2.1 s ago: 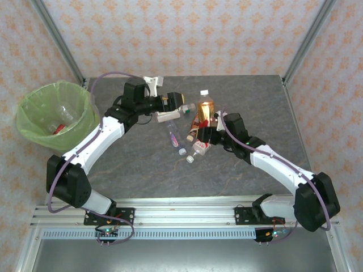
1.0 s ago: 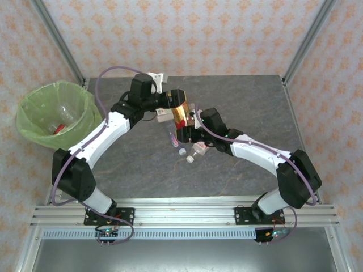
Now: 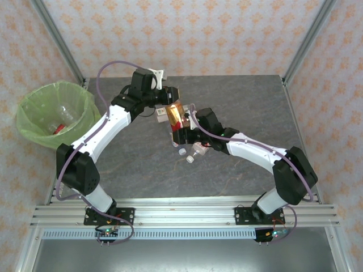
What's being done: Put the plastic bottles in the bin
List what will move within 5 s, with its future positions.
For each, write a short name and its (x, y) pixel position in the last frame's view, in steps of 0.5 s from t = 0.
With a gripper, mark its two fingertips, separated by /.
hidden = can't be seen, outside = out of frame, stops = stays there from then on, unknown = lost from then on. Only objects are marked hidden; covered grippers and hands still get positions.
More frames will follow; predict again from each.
amber tea bottle with red and gold label: (175, 114) (174, 115) (167, 110) (156, 100) hidden hidden hidden (52, 98) (49, 112) hidden hidden
robot's left gripper: (173, 93)/(178, 93) (171, 92)/(176, 92) (158, 87)/(164, 86) (139, 77)/(145, 75) (120, 59)/(128, 58) (82, 49)/(91, 47) (48, 56)/(56, 54) (27, 75)/(34, 71) (23, 93)/(37, 82) (28, 94)/(48, 80) (58, 85)/(81, 74)
robot's right gripper: (173, 136)/(183, 133) (171, 134)/(186, 130) (179, 121)/(197, 119) (200, 111)/(216, 119) (201, 111)/(217, 119) (200, 111)/(216, 120) (200, 112)/(216, 120) (200, 112)/(216, 120) (198, 113)/(214, 122) (198, 115)/(215, 123) (202, 119)/(219, 126)

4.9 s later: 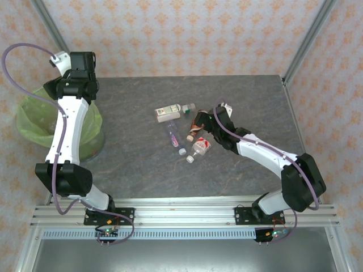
clear bottle with red and white label: (203, 144) (203, 144) (203, 144) (203, 144) (203, 144) (203, 144) (204, 144) (208, 147) (210, 147) (208, 141) (206, 135)
robot's left gripper: (50, 87)/(73, 76) (85, 77)/(109, 68) (118, 85)/(140, 80) (121, 95)/(142, 90) (120, 101)/(142, 96) (119, 100)/(140, 95) (119, 102)/(140, 97) (119, 103)/(141, 98) (126, 102)/(147, 98) (145, 105)/(164, 104) (169, 117)/(187, 122)
robot's right gripper: (200, 117)/(218, 125) (206, 123)/(224, 131) (212, 128)/(229, 138) (208, 127)/(225, 137) (207, 128)/(222, 137) (205, 127)/(221, 136) (208, 128)/(220, 135) (211, 129)/(221, 134) (213, 127)/(223, 132) (214, 115)/(224, 120) (209, 111)/(218, 116)

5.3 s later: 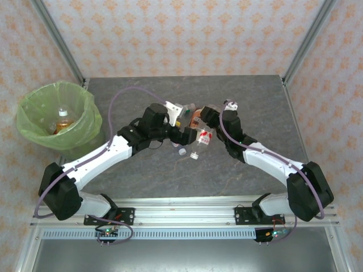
clear bottle with red and white label: (205, 132) (199, 129) (197, 128) (196, 127) (193, 123) (186, 117) (177, 112) (158, 96) (128, 76) (97, 71) (67, 68)
robot's left gripper: (180, 124)/(196, 132) (191, 131)/(205, 138) (193, 130)/(203, 135) (192, 129)/(202, 133) (191, 126)/(201, 130) (182, 121)/(192, 123) (173, 117)/(183, 119) (151, 99)/(162, 99) (120, 79)/(134, 78) (90, 70)/(104, 67) (59, 72)/(73, 68)
robot's right gripper: (205, 108)/(214, 113) (198, 104)/(207, 108) (197, 103)/(207, 109) (198, 103)/(211, 110) (202, 102)/(216, 110) (212, 101)/(225, 112) (216, 110)/(230, 122) stops

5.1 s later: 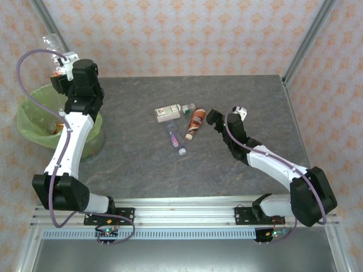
clear bottle with red and white label: (59, 67) (34, 86) (37, 114) (38, 121) stops
small clear bottle with purple label: (175, 137) (175, 137) (175, 137) (175, 137) (175, 137) (175, 137) (175, 137) (176, 137) (176, 136) (180, 134) (181, 127)
robot's left gripper: (55, 78)/(68, 73) (29, 97)/(41, 87) (30, 104)/(48, 86) (60, 98)/(80, 83) (76, 94)/(96, 81) (89, 94)/(109, 82) (98, 93)/(118, 83) (121, 97)/(141, 89) (123, 99)/(142, 91) (126, 101)/(145, 93) (138, 107)/(155, 100)
robot's right gripper: (213, 112)/(229, 122) (210, 113)/(226, 122) (209, 114)/(225, 123) (202, 116)/(219, 124) (187, 129)/(205, 131) (179, 138)/(197, 136) (173, 147)/(190, 142) (174, 144)/(189, 140) (175, 143)/(188, 139) (180, 144)/(190, 141) (180, 138)/(190, 135)

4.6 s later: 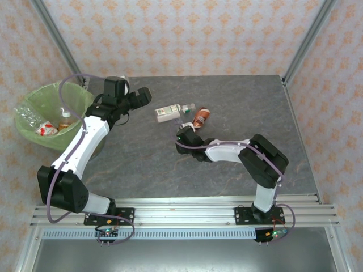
small clear bottle with purple label: (181, 133) (181, 126) (178, 121) (174, 117) (172, 117) (172, 117) (167, 116) (156, 112) (143, 102) (128, 84) hidden
robot's left gripper: (128, 101)/(147, 94) (140, 106)/(156, 100) (155, 106)/(167, 99) (166, 110)/(177, 103) (169, 109)/(176, 105) (169, 108)/(175, 105) (164, 108)/(171, 105) (150, 102)/(158, 99) (133, 93)/(143, 90) (116, 73)/(127, 69) (80, 69)/(92, 64)
robot's right gripper: (180, 143)/(190, 140) (179, 136)/(189, 134) (174, 131)/(183, 129) (169, 127)/(177, 126) (166, 127)/(175, 125) (165, 129)/(178, 126) (173, 128)/(191, 125) (183, 122)/(202, 123) (185, 121)/(204, 123) stops

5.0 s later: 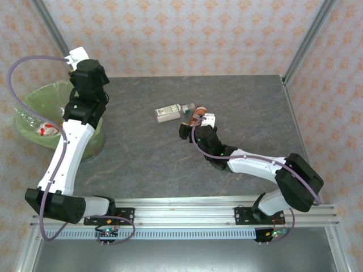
robot's left gripper: (78, 69)/(90, 64) (54, 70)/(67, 63) (49, 82)/(61, 74) (52, 89)/(72, 72) (69, 86)/(88, 71) (100, 81)/(120, 70) (132, 86)/(153, 82) (136, 98)/(157, 97) (131, 100)/(153, 99) stops
robot's right gripper: (185, 124)/(204, 125) (187, 123)/(206, 126) (184, 122)/(204, 125) (183, 124)/(202, 126) (183, 125)/(203, 127) (190, 122)/(209, 127) (198, 124)/(216, 130) (189, 121)/(206, 126) (188, 128)/(202, 132) (190, 129)/(200, 132) (198, 133)/(204, 135)

